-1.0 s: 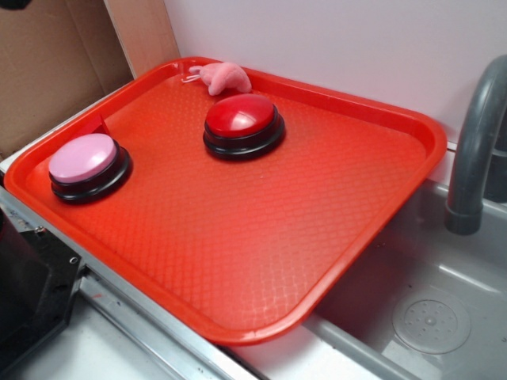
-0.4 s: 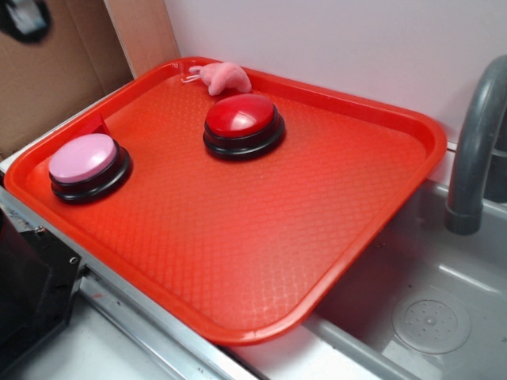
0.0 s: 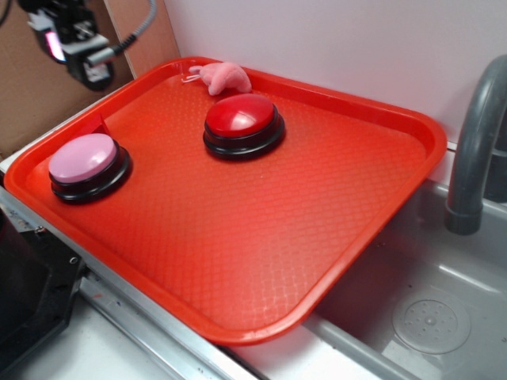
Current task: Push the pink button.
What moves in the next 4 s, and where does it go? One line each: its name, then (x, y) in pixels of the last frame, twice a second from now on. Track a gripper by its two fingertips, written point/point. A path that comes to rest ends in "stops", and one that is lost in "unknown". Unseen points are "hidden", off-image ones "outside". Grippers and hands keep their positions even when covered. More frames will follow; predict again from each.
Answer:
robot's right gripper: (75, 68)/(102, 88) (87, 90)/(110, 122) (74, 140)/(96, 167) (96, 150)/(119, 176) (54, 107)/(76, 133) (38, 95)/(60, 117) (30, 83)/(53, 104) (27, 76)/(51, 95) (31, 64)/(55, 84)

